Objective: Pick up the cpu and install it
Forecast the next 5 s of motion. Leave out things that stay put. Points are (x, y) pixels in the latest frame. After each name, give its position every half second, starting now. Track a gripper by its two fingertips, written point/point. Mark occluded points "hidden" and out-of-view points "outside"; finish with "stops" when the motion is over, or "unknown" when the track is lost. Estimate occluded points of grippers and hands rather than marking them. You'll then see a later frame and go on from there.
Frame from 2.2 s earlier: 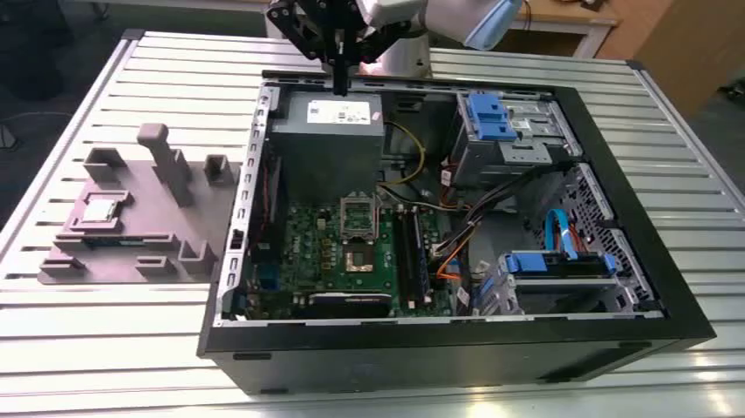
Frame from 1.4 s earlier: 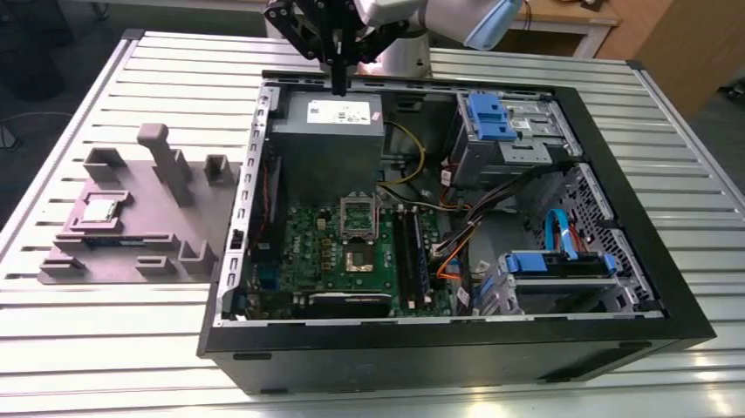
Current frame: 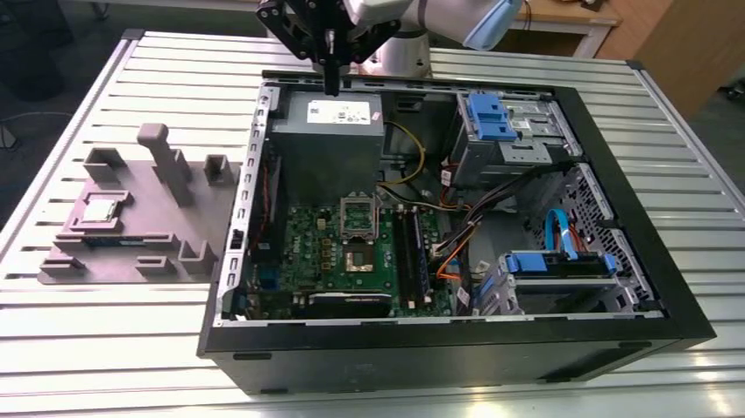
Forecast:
gripper: (335, 94)/(334, 94) (333, 94)/(333, 94) (332, 95)/(332, 94) (331, 95)/(330, 95) (328, 95)/(328, 95) (327, 95)/(326, 95) (317, 96)/(317, 96) stops

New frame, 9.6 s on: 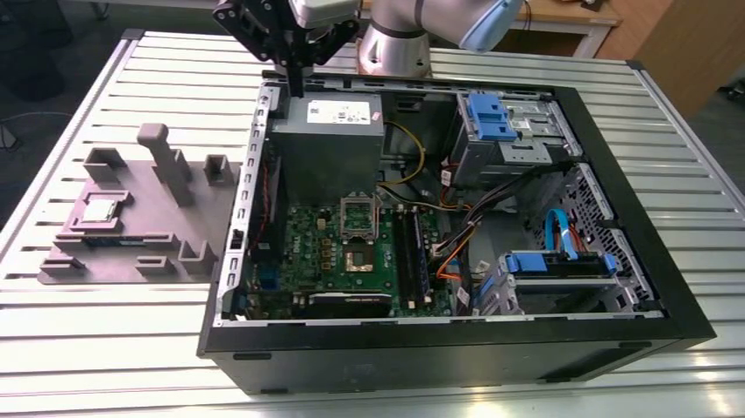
gripper: (301, 97)/(300, 97) (300, 97)/(299, 97) (297, 98)/(297, 98) (295, 98)/(294, 98) (294, 98)/(293, 98) (293, 99)/(292, 99) (286, 100)/(286, 100) (281, 101)/(281, 101) (277, 101)/(277, 101) stops

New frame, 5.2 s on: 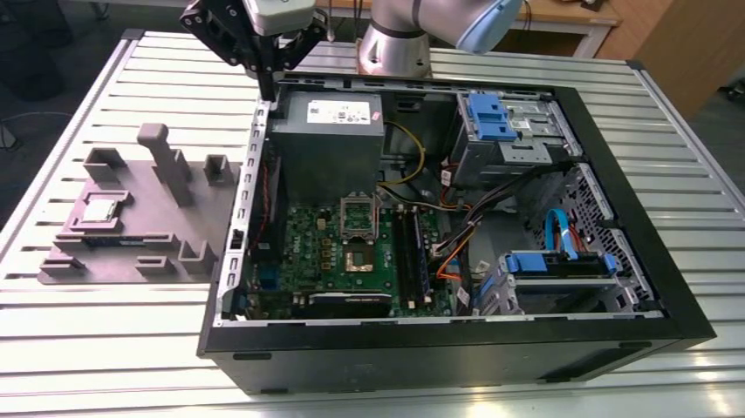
gripper: (274, 101)/(273, 101) (273, 101)/(273, 101) (266, 103)/(265, 103) (264, 103)/(263, 103) (262, 103)/(262, 103) (262, 103)/(261, 103) (260, 103)/(260, 103) (259, 103)/(259, 103) (258, 103)/(258, 103) stops

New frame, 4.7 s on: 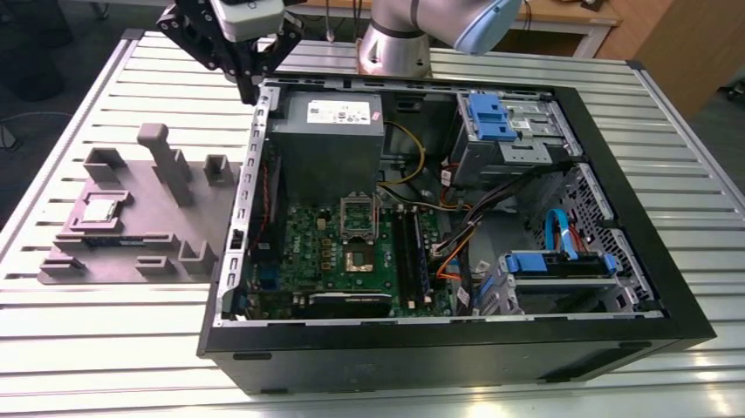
gripper: (255, 105)/(254, 105) (252, 105)/(251, 105) (250, 105)/(249, 105) (248, 105)/(248, 105) (245, 105)/(245, 105) (244, 106)/(243, 106) stops

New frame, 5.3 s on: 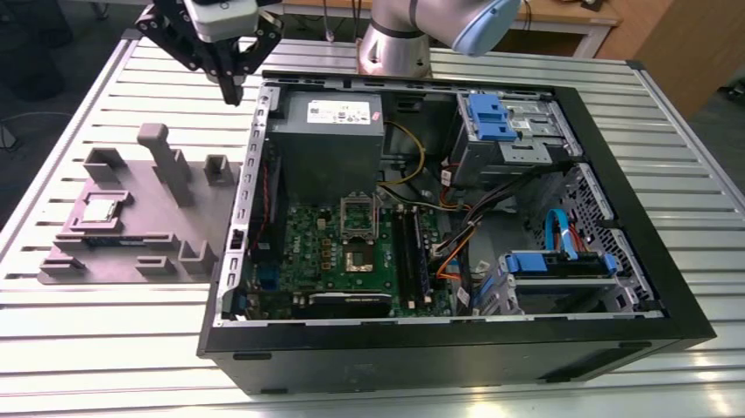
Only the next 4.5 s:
gripper: (238, 106)/(238, 106) (237, 106)/(237, 106) (236, 106)/(235, 106) (233, 106)/(232, 106) (228, 106)/(227, 106) (223, 106)/(222, 106) (218, 106)/(217, 106) (214, 106)/(213, 106) (210, 106)/(210, 106) (208, 106)/(207, 106)

